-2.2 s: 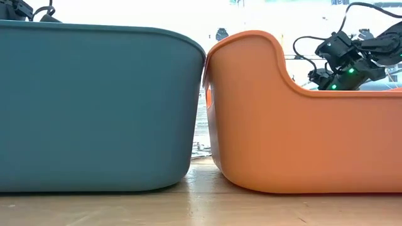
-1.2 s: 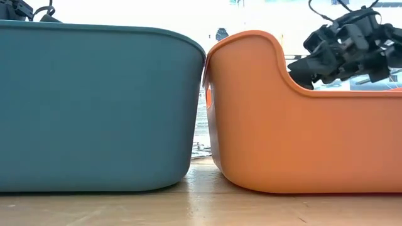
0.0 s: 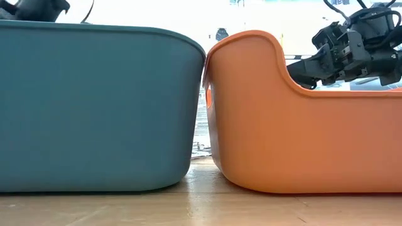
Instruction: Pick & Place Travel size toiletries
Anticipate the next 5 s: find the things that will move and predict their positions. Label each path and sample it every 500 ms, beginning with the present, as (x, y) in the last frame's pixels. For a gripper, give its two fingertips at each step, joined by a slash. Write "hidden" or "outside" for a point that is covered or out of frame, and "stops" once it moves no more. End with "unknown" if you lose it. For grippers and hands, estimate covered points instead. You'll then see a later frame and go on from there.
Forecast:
left gripper: (104, 85)/(89, 91) (139, 104)/(121, 108) (157, 129)/(138, 131) (154, 130)/(144, 132) (152, 131)/(147, 132) (156, 104)/(151, 106) (157, 81)/(152, 83) (157, 60)/(153, 63) (165, 50)/(162, 53) (179, 48)/(176, 51) (221, 54)/(218, 58)
right gripper: (283, 68)/(280, 73) (283, 67)/(280, 72) (281, 65)/(279, 70) (282, 67)/(280, 72) (283, 68)/(280, 73) (283, 68)/(281, 73) (284, 69)/(281, 74) (284, 70)/(282, 75) (279, 67)/(277, 73) (270, 60)/(269, 68) (247, 45)/(246, 57)

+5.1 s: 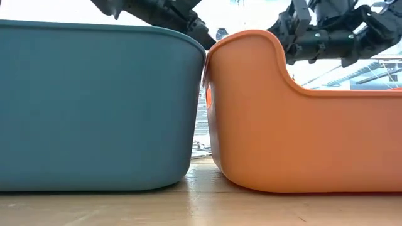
black comb in clear plastic bag: hidden hidden (227, 58) (228, 58) (256, 19) (291, 14) (332, 46) (354, 43) hidden hidden hidden
left gripper: (229, 55)/(226, 59) (234, 50)/(231, 54) (235, 43)/(230, 50) (226, 16)/(216, 24) (190, 15)/(177, 24) (180, 40)/(167, 48) (163, 53)/(151, 60) (163, 53)/(151, 60) (163, 53)/(151, 60) (163, 53)/(151, 60) (158, 63)/(145, 70)
right gripper: (242, 41)/(242, 55) (227, 40)/(229, 55) (226, 50)/(228, 56) (227, 54)/(228, 59) (258, 19)/(257, 24) (290, 9)/(293, 15) (333, 51)/(338, 58) (358, 43)/(367, 53) (356, 33)/(370, 39) (353, 23)/(372, 25) (274, 26)/(293, 35)

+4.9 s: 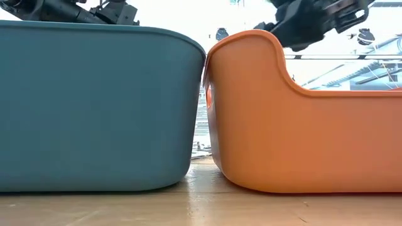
left gripper: (160, 58)/(148, 65) (151, 85)/(135, 91) (168, 88)/(151, 94) (166, 117)/(151, 120) (166, 119)/(155, 121) (170, 102)/(161, 104) (173, 85)/(168, 88) (185, 62)/(181, 66) (197, 39)/(194, 43) (202, 30)/(200, 35) (202, 30)/(200, 35)
right gripper: (281, 26)/(301, 34) (244, 26)/(258, 41) (244, 28)/(256, 44) (242, 43)/(254, 57) (242, 49)/(252, 63) (242, 49)/(252, 63) (242, 49)/(252, 63) (235, 42)/(244, 58) (228, 35)/(235, 52) (221, 31)/(227, 45) (214, 27)/(220, 36)

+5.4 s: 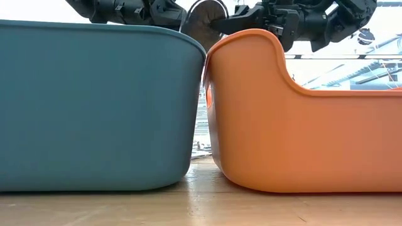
brown oval item in clear plastic bag: (204, 28) (209, 33) (283, 18) (352, 10) (334, 44) (323, 50) hidden hidden hidden hidden hidden
left gripper: (202, 30)/(200, 35) (204, 32)/(198, 43) (194, 43)/(184, 53) (183, 53)/(171, 60) (183, 53)/(171, 60) (182, 54)/(169, 62) (179, 63)/(166, 70) (176, 92)/(161, 97) (173, 107)/(161, 110) (170, 121)/(161, 124) (168, 126)/(162, 127)
right gripper: (209, 24)/(215, 29) (214, 32)/(218, 35) (288, 18)/(294, 27) (356, 7)/(363, 21) (332, 24)/(340, 34) (329, 15)/(349, 34) (330, 25)/(364, 25) (315, 31)/(353, 26) (301, 40)/(327, 42) (288, 50)/(301, 58) (277, 57)/(280, 70)

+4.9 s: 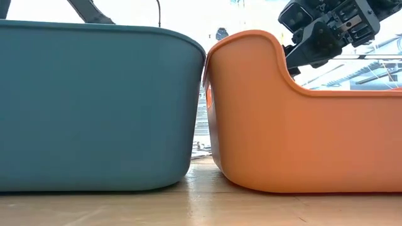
dark textured item in clear plastic bag: hidden hidden hidden (197, 54) (199, 52) (200, 50) (200, 50) (208, 41) (247, 6) (321, 25) (363, 37)
left gripper: (167, 133)/(161, 134) (173, 97)/(167, 99) (181, 64)/(176, 67) (192, 50)/(188, 54) (194, 48)/(190, 51) (196, 46)/(191, 50) (196, 36)/(189, 41) (190, 15)/(181, 22) (167, 19)/(156, 29) (172, 52)/(158, 59) (176, 55)/(162, 62)
right gripper: (278, 58)/(280, 70) (276, 56)/(279, 70) (270, 53)/(273, 67) (239, 43)/(243, 59) (210, 40)/(217, 54) (203, 44)/(209, 52) (204, 46)/(207, 51) (212, 38)/(215, 43) (256, 4)/(259, 8) (332, 14)/(339, 21) (370, 21)/(381, 27)

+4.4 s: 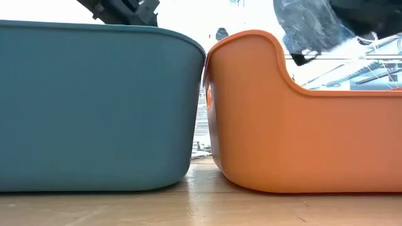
dark textured item in clear plastic bag: (312, 24) (358, 28) (383, 72) stops
left gripper: (171, 51)/(157, 58) (176, 55)/(162, 62) (176, 55)/(162, 62) (177, 55)/(163, 62) (195, 87)/(181, 86) (214, 119)/(199, 110) (201, 131)/(191, 126) (205, 92)/(193, 92) (204, 40)/(190, 46) (197, 28)/(183, 35) (193, 41)/(179, 46)
right gripper: (323, 13)/(329, 19) (367, 22)/(377, 28) (382, 15)/(400, 21) (377, 21)/(400, 20) (321, 40)/(335, 45) (265, 58)/(271, 70) (265, 58)/(271, 70) (266, 85)/(275, 94) (259, 117)/(273, 121) (253, 132)/(264, 134) (252, 131)/(260, 132)

